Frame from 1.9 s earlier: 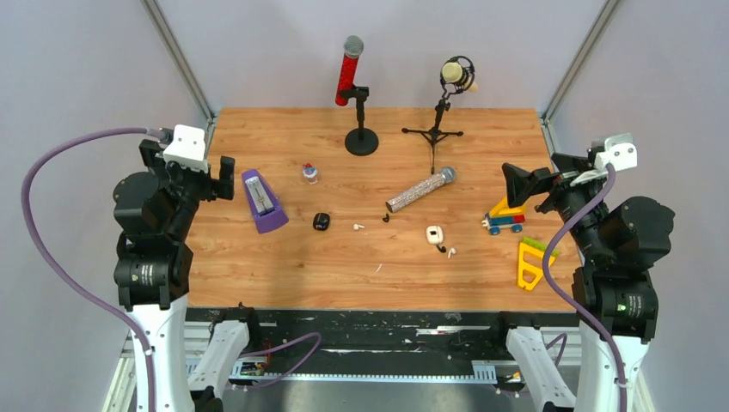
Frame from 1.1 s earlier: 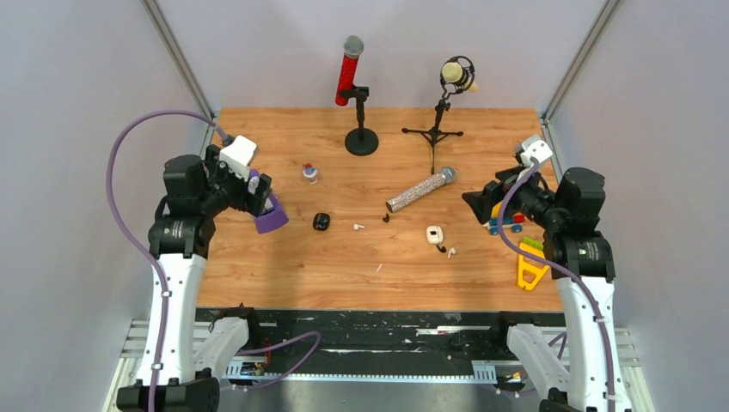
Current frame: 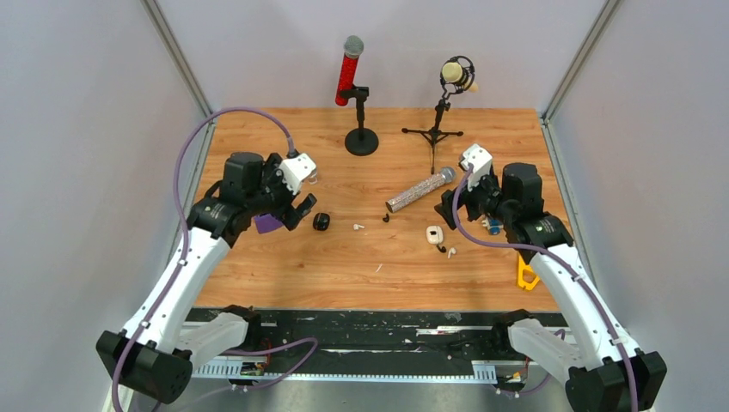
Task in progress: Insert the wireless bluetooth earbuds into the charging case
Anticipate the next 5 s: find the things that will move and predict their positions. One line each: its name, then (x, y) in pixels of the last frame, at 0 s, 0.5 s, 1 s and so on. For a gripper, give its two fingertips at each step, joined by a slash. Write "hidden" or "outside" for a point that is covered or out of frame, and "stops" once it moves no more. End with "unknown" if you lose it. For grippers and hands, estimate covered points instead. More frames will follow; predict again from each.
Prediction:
robot's left gripper: (288, 184)/(310, 210) (301, 192)/(319, 217) (309, 208)/(316, 236) (320, 205)/(320, 231) (325, 208)/(323, 221) (332, 178)/(336, 209) (318, 188)/(335, 210) (314, 203)/(330, 218) (319, 205)/(329, 215) (328, 205)/(336, 217) (361, 205)/(364, 222)
robot's right gripper: (435, 207)/(462, 184) (430, 213)/(455, 190) (429, 214)/(454, 191) (428, 217)/(453, 194) (424, 219)/(447, 197) (392, 191)/(410, 179) (406, 181)/(428, 162) (409, 183)/(432, 161) (408, 185)/(430, 163) (397, 192)/(415, 177) (380, 198)/(392, 202)

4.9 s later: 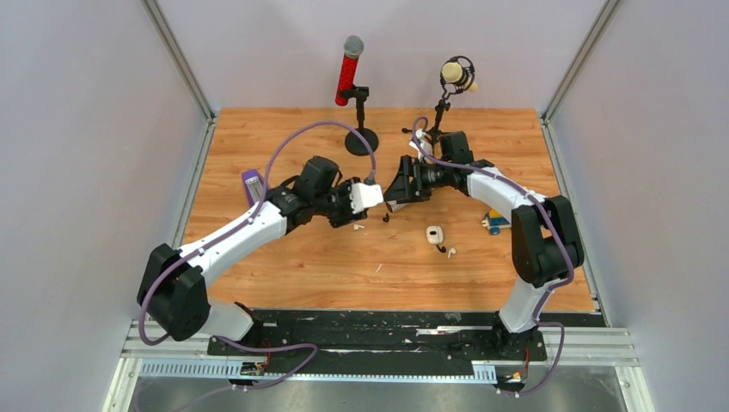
black charging case: hidden hidden hidden hidden hidden (400, 170) (393, 173) (392, 172) (390, 172) (388, 173) (387, 177)
robot's left gripper: (355, 200)/(358, 217) (368, 210)/(369, 227) (370, 212)/(370, 229) (370, 210)/(371, 232) (342, 175)/(354, 207) (378, 166)/(383, 185) (389, 172)/(388, 188) (389, 175)/(389, 185) stops
robot's right gripper: (382, 198)/(396, 200) (373, 208)/(380, 211) (371, 214)/(376, 217) (372, 217)/(374, 218) (389, 196)/(392, 195) (404, 161)/(407, 156) (394, 173)/(397, 169) (394, 173)/(396, 169) (391, 172)/(393, 169) stops

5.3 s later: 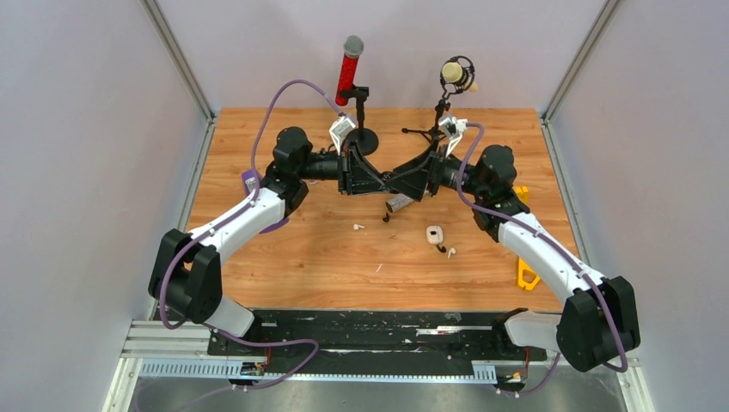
black charging case: (386, 180) (394, 211) (396, 229) (393, 229) (392, 229) (391, 226) (389, 221) (387, 215) stops
robot's left gripper: (390, 185)/(390, 188) (389, 209)/(389, 213) (389, 229)/(389, 234) (389, 228)/(389, 233) (390, 230)/(390, 236) (391, 214)/(391, 242) (390, 207)/(389, 231) (391, 210)/(389, 234) (390, 216)/(389, 228) stops
robot's right gripper: (386, 181)/(392, 170) (394, 203)/(397, 180) (397, 221)/(399, 204) (397, 236)/(399, 222) (393, 235)/(394, 228) (393, 234)/(394, 228) (387, 217)/(389, 211) (386, 214)/(387, 208) stops

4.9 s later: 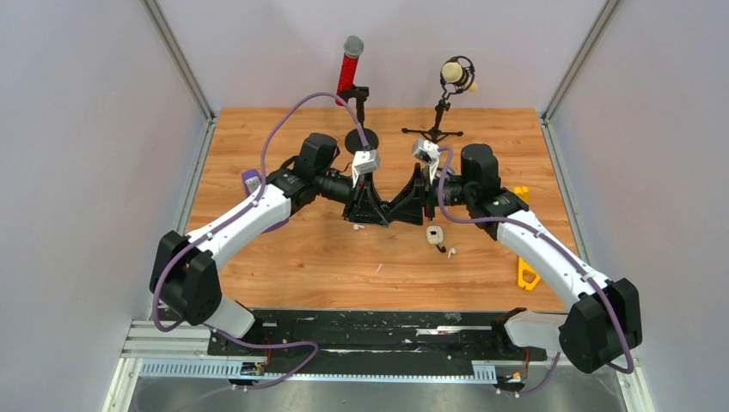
black charging case: (384, 211) (386, 217) (386, 217) (385, 217) (385, 216) (385, 214) (387, 214) (386, 214) (385, 214) (384, 214) (370, 205)
robot's left gripper: (390, 218)/(389, 224) (388, 224)/(387, 230) (388, 225)/(387, 231) (388, 225)/(387, 231) (387, 223)/(386, 230) (387, 223)/(386, 230) (388, 225)/(386, 232) (387, 226)/(386, 233) (387, 227)/(385, 233) (386, 227)/(385, 233) (370, 213)/(370, 220)
robot's right gripper: (385, 216)/(386, 207) (390, 215)/(394, 198) (391, 218)/(394, 197) (385, 217)/(391, 194) (385, 214)/(394, 190) (388, 208)/(400, 182) (392, 204)/(407, 175) (389, 211)/(400, 182) (389, 211)/(402, 183) (391, 217)/(401, 186) (396, 216)/(407, 182)

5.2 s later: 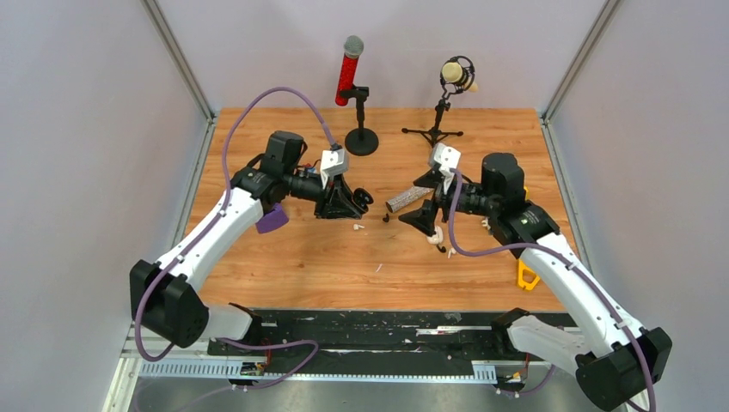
black charging case: (361, 199) (342, 212) stops
robot's left gripper: (362, 209)/(362, 216) (343, 220)/(343, 229) stops
robot's right gripper: (399, 217)/(413, 183) (428, 239)/(446, 214) (452, 260)/(461, 240) (443, 256)/(445, 235) (443, 262)/(443, 245) (441, 259)/(442, 245) (438, 268)/(437, 254) (439, 275)/(438, 258) (440, 277)/(439, 261) (436, 283)/(434, 269) (432, 289)/(430, 277)

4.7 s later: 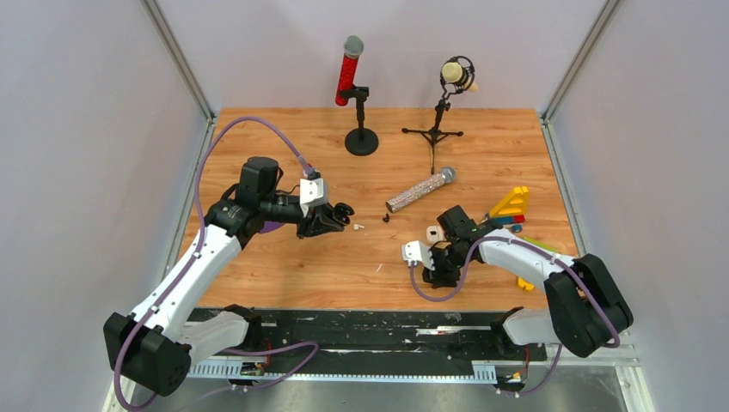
black charging case: (342, 212) (342, 212) (342, 212) (342, 212) (342, 212) (342, 212) (343, 213) (362, 204) (379, 200) (387, 198) (388, 194)
robot's left gripper: (343, 219)/(343, 228) (343, 219)/(343, 228) (343, 219)/(343, 228) (343, 219)/(343, 228) (343, 219)/(343, 227) (343, 219)/(343, 227) (343, 219)/(344, 228) (361, 213)/(361, 221) (381, 213)/(380, 220) (390, 209)/(389, 215) (394, 204)/(392, 210)
robot's right gripper: (432, 287)/(429, 275) (425, 271)/(422, 257) (425, 279)/(419, 265) (429, 281)/(423, 269) (429, 279)/(423, 269) (429, 276)/(425, 271) (416, 264)/(414, 259) (409, 195)/(411, 189) (400, 184)/(401, 179) (407, 185)/(407, 180) (401, 187)/(401, 183)

